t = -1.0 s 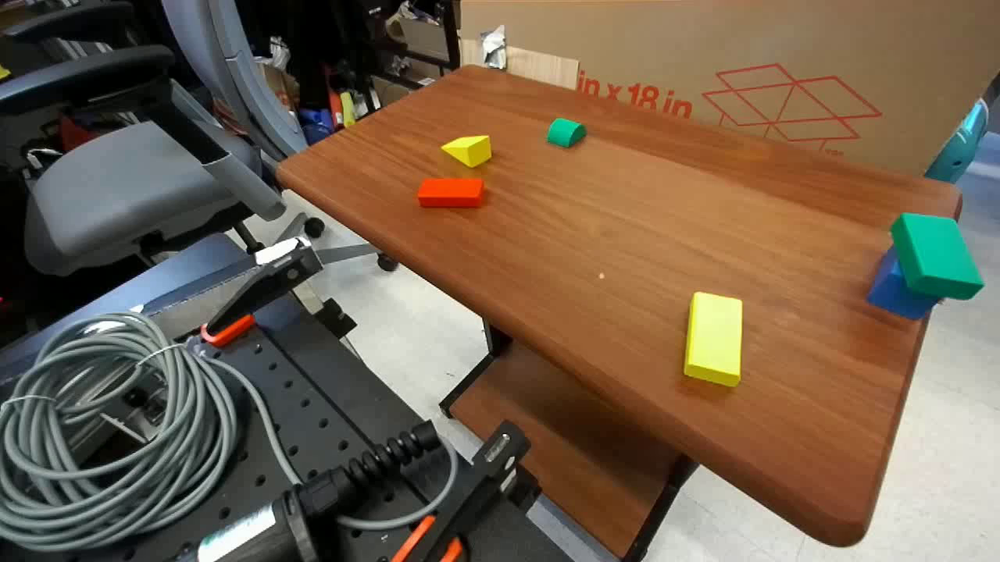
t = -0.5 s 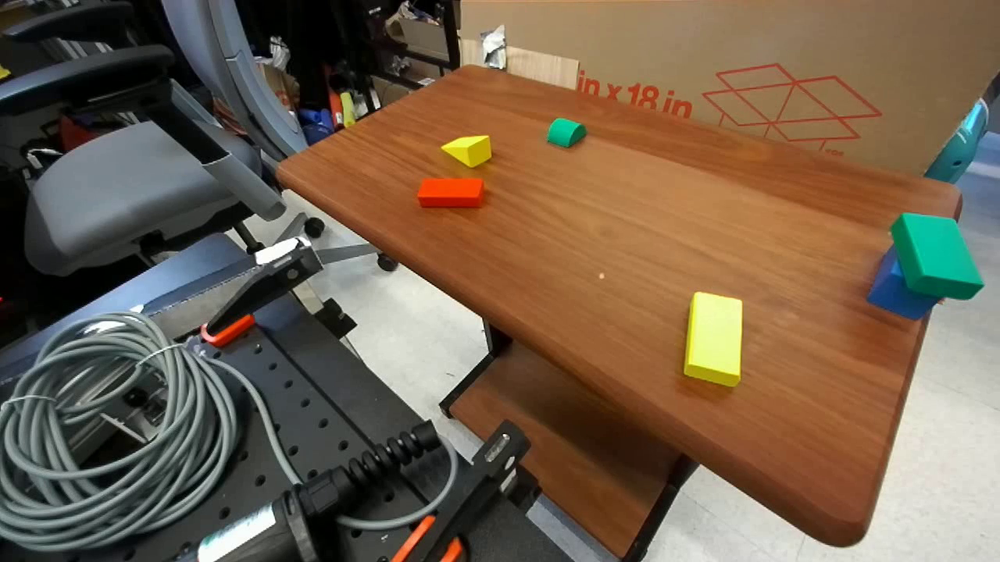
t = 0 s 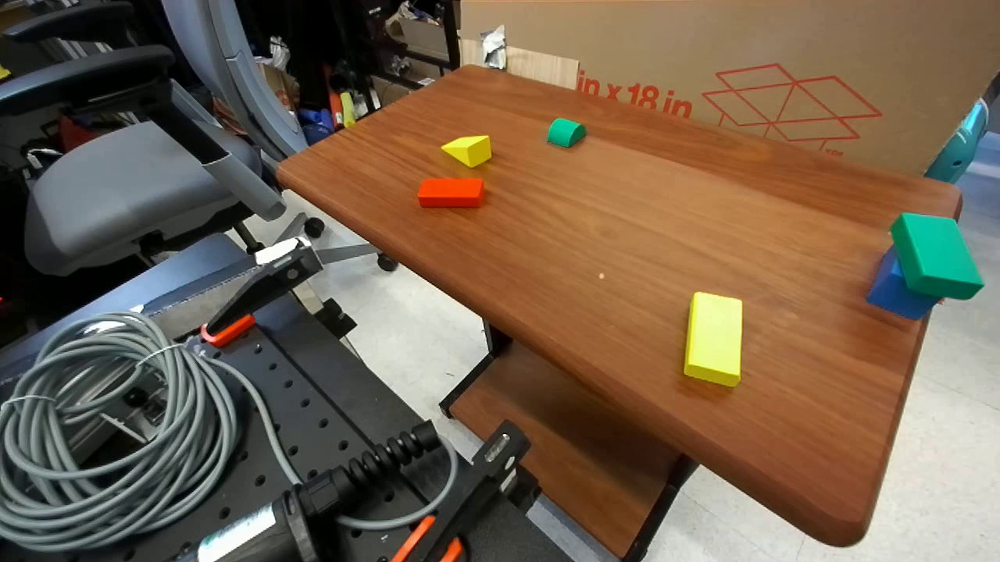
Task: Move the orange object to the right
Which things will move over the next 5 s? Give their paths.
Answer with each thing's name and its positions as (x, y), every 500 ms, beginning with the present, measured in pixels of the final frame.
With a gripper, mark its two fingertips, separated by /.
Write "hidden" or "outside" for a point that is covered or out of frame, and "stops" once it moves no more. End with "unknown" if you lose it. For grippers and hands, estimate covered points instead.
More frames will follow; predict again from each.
gripper: outside outside (211, 36)/(229, 3) (340, 58)/outside (407, 106)/(424, 37) (417, 163)/(437, 102) (447, 200)/(464, 144) (431, 217)/(445, 164) (450, 240)/(463, 188) (457, 236)/(466, 198) (465, 221)/(470, 200)

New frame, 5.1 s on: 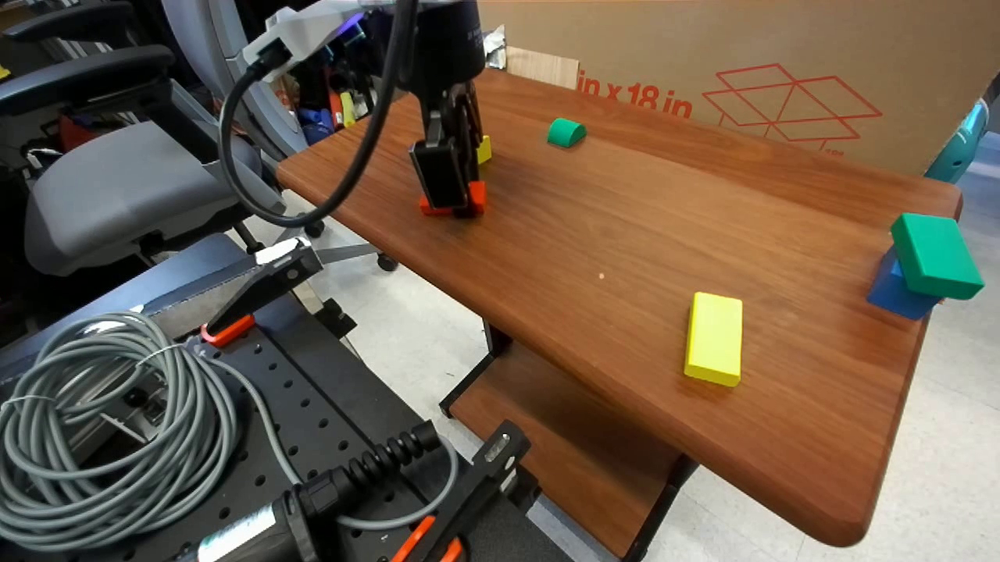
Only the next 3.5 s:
orange rectangular block: (453, 198) (438, 177) (480, 130) (576, 105) (632, 131) (678, 171) (682, 184) (683, 195)
gripper: (466, 220)/(470, 198) (447, 207)/(452, 187) (497, 159)/(500, 139) (591, 132)/(589, 112) (674, 162)/(668, 141) (695, 199)/(688, 180) (698, 224)/(689, 200) (697, 180)/(675, 143)

